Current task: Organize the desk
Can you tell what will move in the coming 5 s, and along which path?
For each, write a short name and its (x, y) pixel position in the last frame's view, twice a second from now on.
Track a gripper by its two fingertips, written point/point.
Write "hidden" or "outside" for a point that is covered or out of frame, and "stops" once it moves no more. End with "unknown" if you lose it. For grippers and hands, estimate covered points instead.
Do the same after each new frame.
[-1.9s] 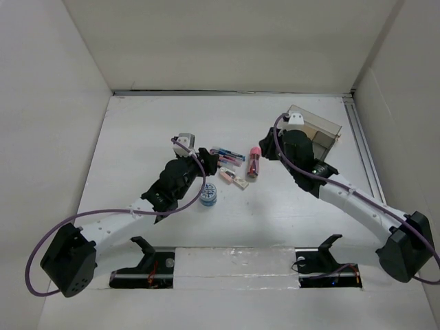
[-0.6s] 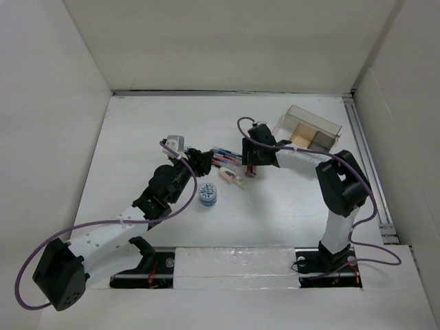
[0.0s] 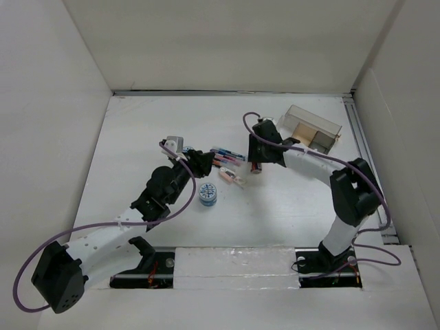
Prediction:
pink-capped tube: (258, 157) hidden hidden hidden hidden hidden hidden (318, 131) hidden (318, 131) (318, 131)
clear desk organizer: (307, 133) (305, 137) (303, 140) stops
robot's left gripper: (202, 151)/(213, 152) (205, 152)/(216, 154) (206, 154)/(216, 156) (206, 154)/(217, 157) (206, 153)/(216, 156) (204, 153)/(215, 156) (204, 153)/(215, 156) (204, 153)/(215, 156) (204, 154)/(214, 156) (177, 157)/(189, 151) (170, 159)/(184, 152)
robot's right gripper: (250, 158)/(260, 158) (276, 113)/(287, 114) (308, 97)/(319, 95) (316, 98)/(327, 95) (326, 109)/(336, 106) (321, 118)/(331, 115) (319, 123)/(329, 121) (316, 119)/(330, 116) (307, 101)/(307, 101) (231, 150)/(236, 147) (208, 193)/(223, 179)

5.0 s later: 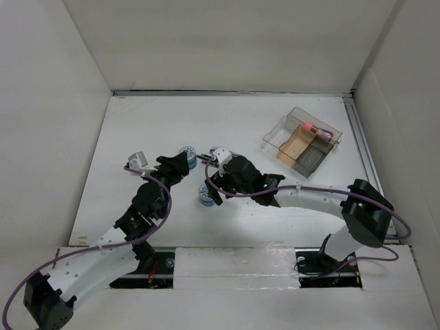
blue round jar: (208, 195) (208, 195) (210, 189) hidden hidden (284, 132) (285, 131) (285, 131) (285, 131) (285, 131) hidden
blue round jar: (188, 157) (188, 157) (188, 157) (188, 157) (188, 157) (188, 157) (188, 157) (188, 157) hidden (192, 140) (249, 127)
robot's left gripper: (170, 159)/(184, 152) (171, 159)/(184, 152) (171, 159)/(185, 152) (174, 158)/(187, 152) (175, 158)/(189, 152) (175, 158)/(189, 152) (170, 157)/(182, 151) (155, 165)/(165, 156) (157, 166)/(167, 157) (158, 166)/(168, 157) (175, 160)/(190, 154)
robot's right gripper: (208, 193)/(223, 179) (202, 197)/(213, 185) (208, 179)/(221, 169) (269, 123)/(285, 123) (278, 120)/(293, 121) (280, 120)/(297, 121) (252, 120)/(252, 120) (181, 167)/(196, 154) (183, 162)/(196, 152) (183, 151)/(195, 144) (249, 115)/(264, 114)

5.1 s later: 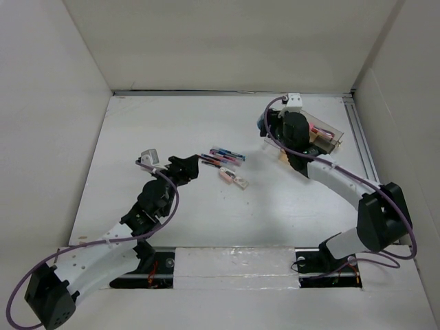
blue round jar: (265, 124) hidden (275, 141) (276, 142) (276, 142) (276, 142) (276, 142) (276, 142) hidden (276, 142) (276, 142)
pink mini stapler: (227, 175) (227, 175) (227, 175) (227, 175) (227, 175) (227, 175) hidden hidden hidden hidden (309, 163)
robot's left gripper: (180, 160)/(196, 154) (181, 159)/(197, 154) (182, 159)/(198, 155) (182, 159)/(198, 155) (179, 158)/(194, 153) (172, 157)/(186, 151) (171, 157)/(186, 150) (172, 157)/(187, 151) stops
robot's right gripper: (262, 120)/(277, 120) (272, 133)/(287, 134) (271, 133)/(286, 134) (269, 132)/(289, 135) (232, 149)/(237, 147) (218, 176)/(233, 168) (220, 174)/(228, 170) (224, 168)/(231, 165) (291, 137)/(298, 141) (316, 149)/(323, 155) (313, 148)/(315, 150)

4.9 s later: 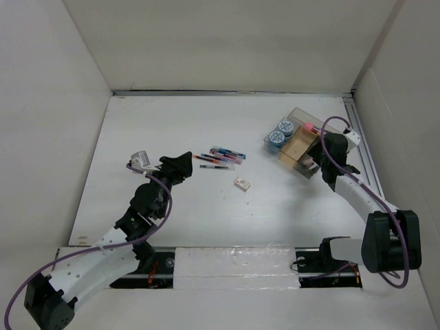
small white box: (242, 184) (242, 184) hidden (262, 170) hidden (309, 156) hidden hidden hidden hidden hidden
red pen: (226, 157) (226, 157) (226, 157) (226, 157) (226, 157) (226, 157) (226, 157) (226, 157) (226, 157) (224, 160) (222, 167)
pastel purple highlighter: (228, 159) (228, 159) (228, 159) (228, 159) (228, 159) (228, 159) (228, 159) (228, 159) (228, 159) (224, 163) (219, 171)
orange pen: (208, 160) (208, 160) (208, 160) (208, 160) (208, 160) (208, 160) (208, 160) (208, 160) (208, 160) (206, 162) (201, 165)
black pen: (217, 167) (217, 167) (217, 167) (217, 167) (217, 167) (217, 167) (217, 167) (217, 167) (217, 167) (215, 174) (210, 188)
robot's right gripper: (313, 148)/(322, 156) (255, 169)/(270, 168) (233, 183)/(246, 177) (249, 167)/(255, 166) (313, 139)/(318, 142) (314, 139)/(325, 149) (250, 142)/(253, 142) (232, 144)/(239, 142) (229, 151)/(235, 149) (229, 151)/(230, 151) (234, 152)/(235, 152)

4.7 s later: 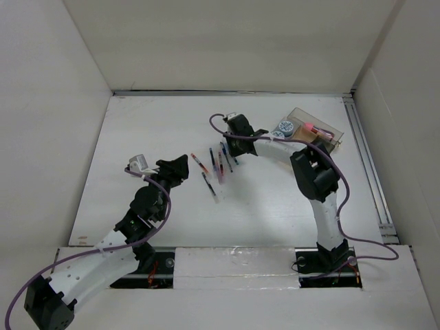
light blue pen: (231, 151) hidden hidden (297, 144) (296, 146) stops
robot's left gripper: (173, 160)/(185, 155) (174, 160)/(185, 155) (175, 160)/(187, 155) (175, 160)/(187, 155) (175, 160)/(187, 155) (172, 159)/(183, 153) (173, 159)/(184, 154) (173, 159)/(184, 154) (173, 159)/(184, 154) (174, 159)/(186, 154) (182, 160)/(195, 156)
robot's right gripper: (231, 153)/(232, 153) (244, 135)/(245, 135) (293, 137)/(293, 138) (301, 140)/(302, 141) (295, 137)/(295, 137) (222, 154)/(228, 153) (225, 160)/(230, 159) (229, 161)/(233, 161) (237, 162)/(237, 162) (289, 142)/(289, 142) (295, 144)/(295, 144)

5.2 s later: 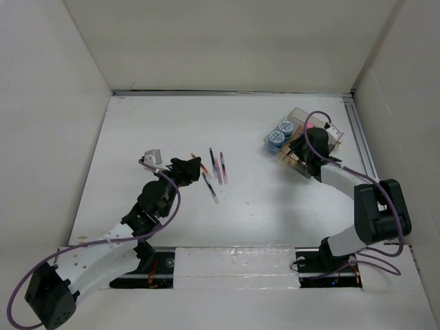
red pen: (223, 168) (223, 168) (223, 168) (223, 168) (223, 168) (223, 168) (225, 167) (266, 133) (295, 147) hidden (296, 145)
robot's left gripper: (184, 160)/(198, 157) (176, 157)/(189, 152) (175, 158)/(188, 153) (176, 158)/(189, 153) (176, 158)/(189, 153) (176, 158)/(189, 153) (176, 158)/(189, 153) (176, 158)/(189, 153) (177, 159)/(190, 154) (177, 159)/(190, 154) (167, 159)/(178, 153)
robot's right gripper: (292, 142)/(298, 147) (254, 145)/(255, 145) (223, 164)/(228, 164) (226, 166)/(229, 166) (226, 160)/(229, 160) (222, 166)/(225, 166) (225, 166)/(225, 166) (257, 140)/(257, 140) (295, 140)/(295, 140) (292, 138)/(293, 139) (215, 159)/(220, 158)

